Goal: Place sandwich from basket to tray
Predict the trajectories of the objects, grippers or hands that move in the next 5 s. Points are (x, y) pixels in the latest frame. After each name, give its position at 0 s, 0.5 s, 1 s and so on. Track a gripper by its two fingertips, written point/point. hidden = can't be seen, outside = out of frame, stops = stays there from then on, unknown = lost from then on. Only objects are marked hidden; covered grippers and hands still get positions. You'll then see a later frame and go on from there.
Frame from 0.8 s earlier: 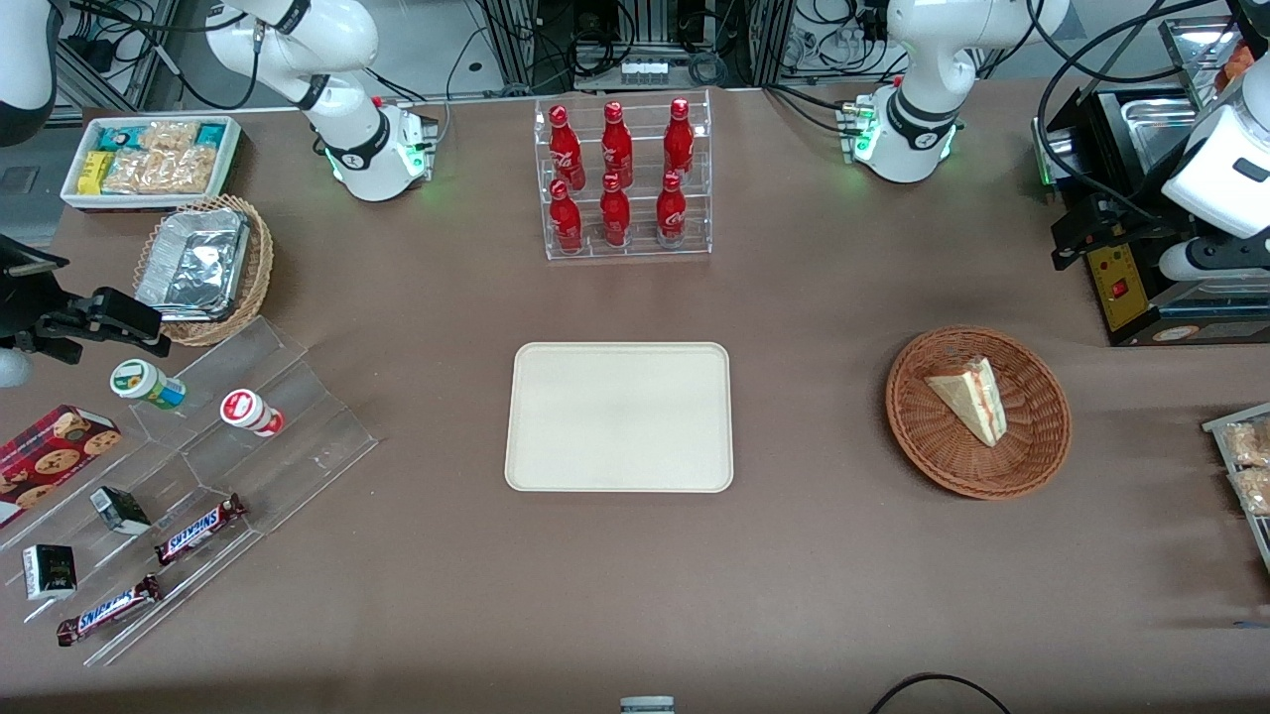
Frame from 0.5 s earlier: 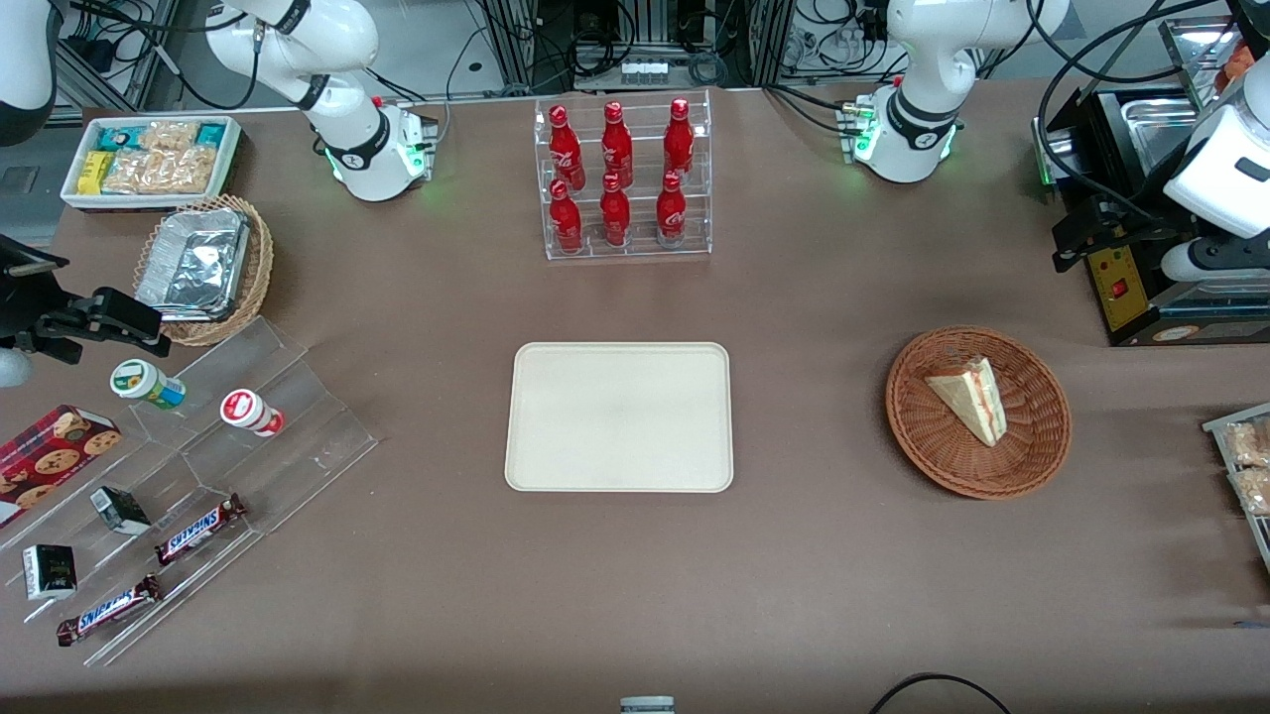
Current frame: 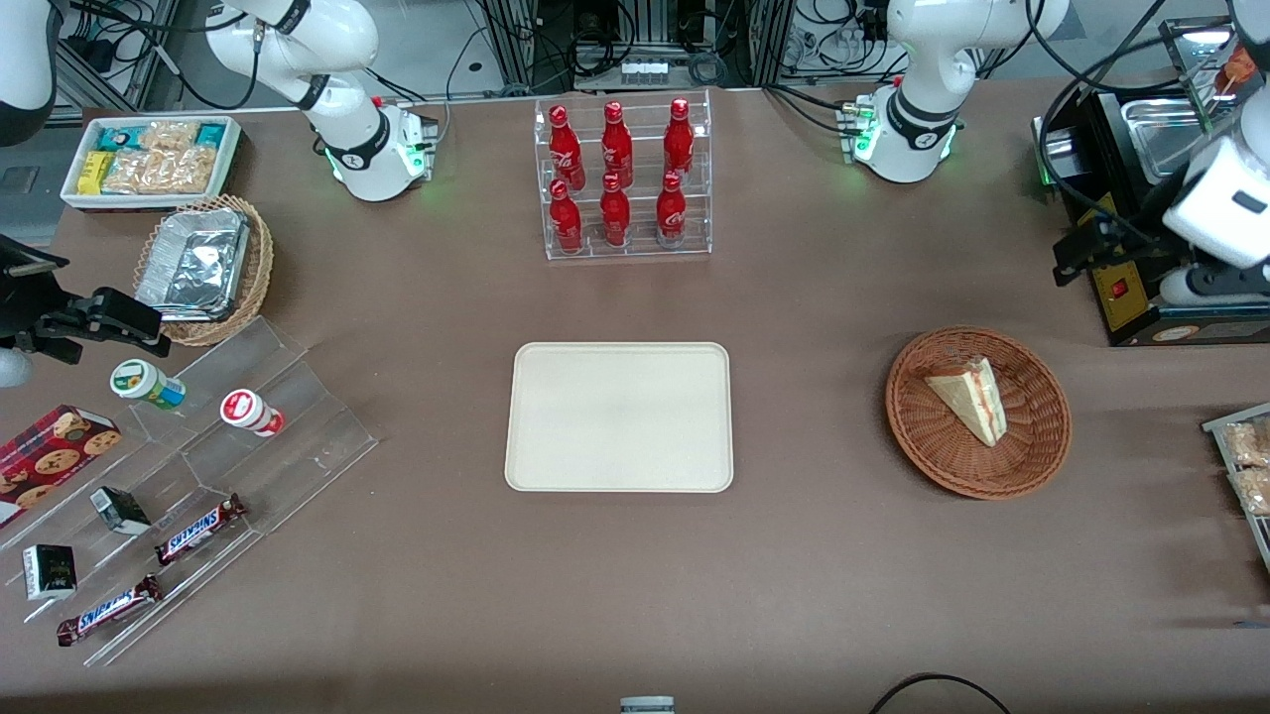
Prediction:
wrapped triangular sandwich: (972, 399) (972, 399) (972, 399) (972, 399) (972, 399) (972, 399) (955, 404) (905, 412) (794, 420) (712, 420) (680, 420)
gripper: (1059, 280)/(1142, 273) (1091, 344)/(1161, 325) (1037, 390)/(1093, 364) (988, 417)/(1030, 383) (966, 402)/(1004, 369) (952, 400)/(987, 372) (959, 389)/(974, 377) (892, 386)/(906, 382) (785, 399)/(798, 398) (702, 402)/(715, 402) (678, 403)/(690, 402)

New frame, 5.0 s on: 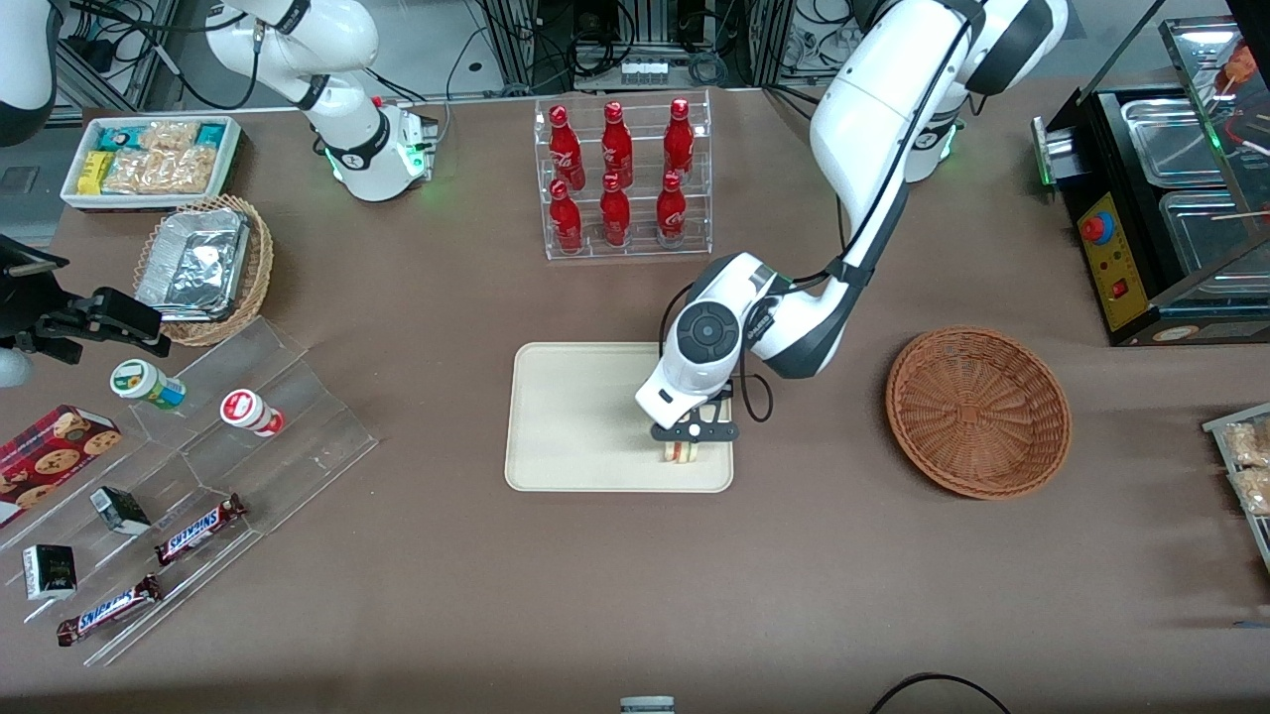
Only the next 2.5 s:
gripper: (680, 401)/(692, 401) (671, 402)/(684, 401) (664, 401)/(690, 400) (666, 403)/(721, 400) (781, 389)/(848, 378) (946, 365)/(1020, 358)

